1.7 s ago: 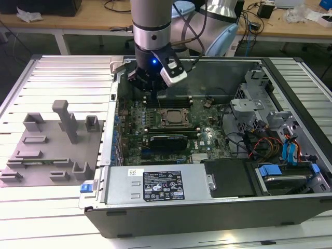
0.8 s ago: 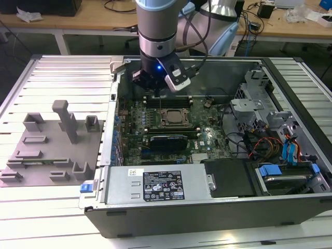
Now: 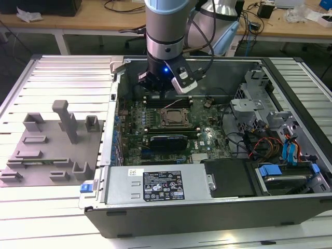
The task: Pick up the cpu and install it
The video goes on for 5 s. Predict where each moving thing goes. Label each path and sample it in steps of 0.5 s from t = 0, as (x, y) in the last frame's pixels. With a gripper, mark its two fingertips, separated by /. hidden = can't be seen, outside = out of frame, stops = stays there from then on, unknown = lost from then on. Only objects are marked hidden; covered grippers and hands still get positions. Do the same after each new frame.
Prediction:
gripper: (162, 98)/(162, 98) (162, 98)/(162, 98) (163, 99)/(163, 99) (167, 102)/(167, 102) (171, 103)/(171, 103) (172, 103)/(171, 103) (172, 104)/(172, 104) (172, 104)/(172, 104) (172, 104)/(172, 104) (172, 105)/(172, 105) (172, 107)/(172, 107)

